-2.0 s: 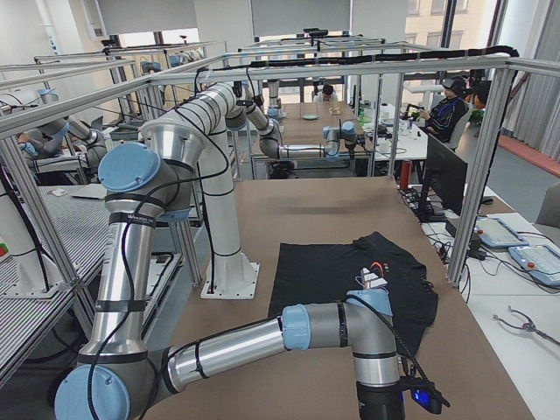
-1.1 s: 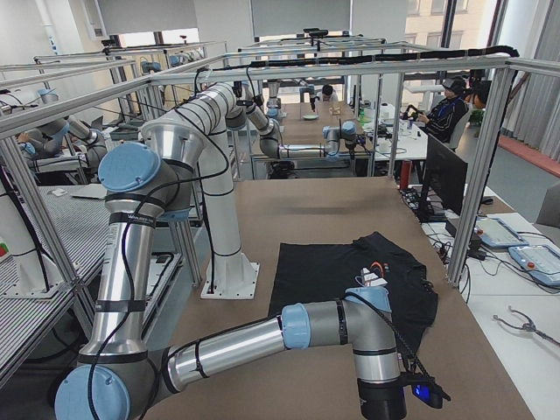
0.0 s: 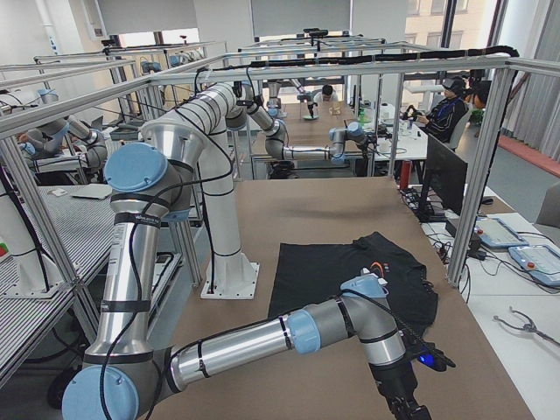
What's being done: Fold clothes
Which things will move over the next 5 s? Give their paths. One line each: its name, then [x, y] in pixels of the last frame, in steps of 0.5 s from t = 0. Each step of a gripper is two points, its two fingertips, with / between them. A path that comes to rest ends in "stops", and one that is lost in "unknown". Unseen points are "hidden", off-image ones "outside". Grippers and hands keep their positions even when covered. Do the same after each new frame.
left gripper: [367, 170]/[367, 168] [372, 177]/[372, 175] [376, 198]/[376, 196] [380, 219]/[379, 217] [379, 226]/[378, 223] [377, 230]/[377, 228] [375, 234]/[375, 232] [376, 231]/[376, 229] [376, 227]/[376, 226] [375, 237]/[375, 236] [373, 250]/[373, 249]
right gripper: outside outside outside [426, 384]/[427, 377] [424, 381]/[425, 374] [422, 377]/[423, 370] [420, 373]/[421, 366] stops

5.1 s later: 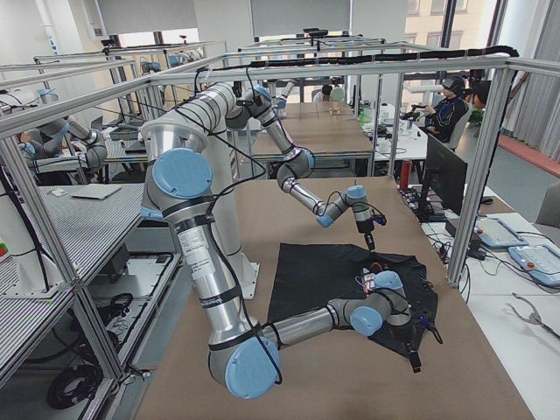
left gripper: [373, 252]/[373, 251] [376, 256]/[376, 254] [379, 258]/[379, 255] [378, 258]/[378, 255] [378, 258]/[378, 255] [378, 258]/[378, 255] [379, 255]/[379, 252] [380, 248]/[380, 246] [381, 242]/[381, 239] [382, 238]/[382, 236] [384, 237]/[384, 234]
right gripper: [417, 372]/[418, 366] [417, 367]/[418, 361] [415, 363]/[416, 358] [409, 361]/[410, 358] [411, 360]/[411, 358] [414, 360]/[415, 358] [415, 350]/[416, 349] [413, 330]/[414, 328] [412, 309]/[413, 307] [406, 294]/[407, 292] [397, 283]/[398, 281]

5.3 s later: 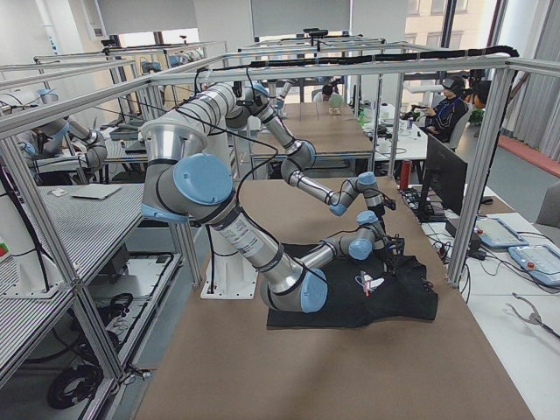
left gripper: [385, 236]/[385, 234] [384, 235]/[384, 233] [375, 235]/[376, 233] [348, 237]/[349, 235] [320, 239]/[322, 237] [300, 241]/[302, 239] [290, 243]/[292, 241] [283, 245]/[284, 243] stops
right gripper: [392, 276]/[393, 274] [389, 278]/[390, 274] [376, 281]/[378, 277] [342, 289]/[344, 284] [308, 296]/[310, 292] [283, 303]/[286, 299] [272, 310]/[275, 305] [264, 315]/[267, 311] [264, 316]/[267, 312] [264, 320]/[267, 315] [265, 323]/[267, 319]

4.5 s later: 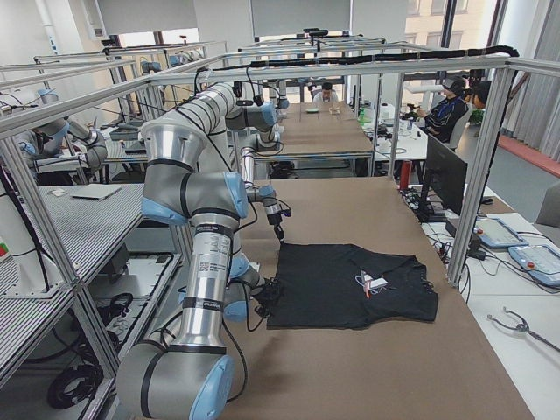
black t-shirt: [349, 286] [349, 286] [349, 286] [349, 286] [349, 286] [349, 286] [352, 284] [335, 281] [317, 278] [308, 276] [316, 279]
left gripper: [283, 244]/[283, 243] [283, 244]/[283, 243] [283, 244]/[283, 243] [283, 244]/[283, 243] [283, 244]/[283, 243] [283, 241]/[284, 240] [288, 230]/[289, 230] [281, 218]/[281, 217] [273, 205]/[274, 205] [276, 199]/[277, 198] [301, 206]/[302, 205]
right gripper: [264, 319]/[267, 315] [265, 322]/[267, 319] [265, 325]/[267, 322] [266, 328]/[267, 325] [267, 327]/[268, 324] [269, 322]/[270, 320] [277, 303]/[278, 302] [269, 293]/[270, 291] [260, 283]/[261, 282] [263, 279]/[264, 277] [289, 287]/[290, 285]

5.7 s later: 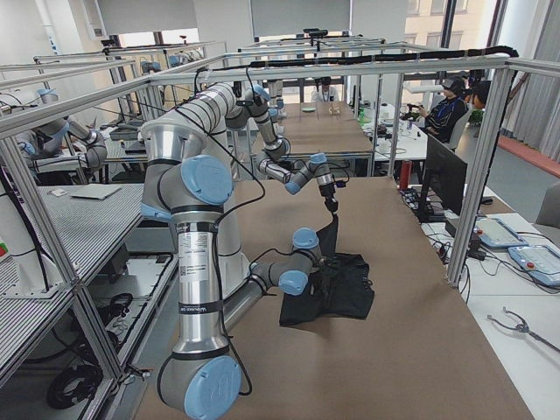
black t-shirt: [326, 283] [329, 281] [329, 283] [329, 284] [329, 285] [329, 285] [329, 285] [329, 285] [329, 285] [332, 283] [351, 283]
left gripper: [334, 215]/[335, 214] [351, 228]/[351, 227] [343, 229]/[344, 227] [335, 230]/[337, 227] [325, 233]/[326, 230] [312, 239]/[313, 237] [308, 241]/[309, 239] [306, 241]/[306, 240] [308, 239]/[308, 238] [320, 236]/[320, 235] [360, 241]/[361, 240]
right gripper: [325, 297]/[326, 296] [339, 309]/[340, 307] stops

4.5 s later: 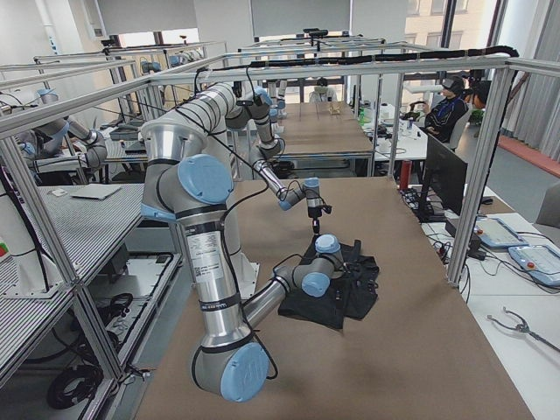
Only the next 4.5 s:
black t-shirt: [331, 283] [350, 283] [368, 283] stops
left gripper: [317, 235]/[317, 234] [357, 241]/[358, 240] [395, 246]/[396, 245] [404, 246]/[404, 245] [407, 241]/[408, 239] [402, 228]/[403, 225] [399, 229]/[400, 226] [396, 230]/[397, 227] stops
right gripper: [340, 309]/[342, 304] [340, 309]/[342, 304] [340, 309]/[342, 304] [341, 308]/[343, 303] [346, 305]/[348, 300] [357, 299]/[359, 294] [359, 302]/[361, 297] [361, 304]/[363, 300] [364, 311]/[367, 306] [370, 325]/[372, 319]

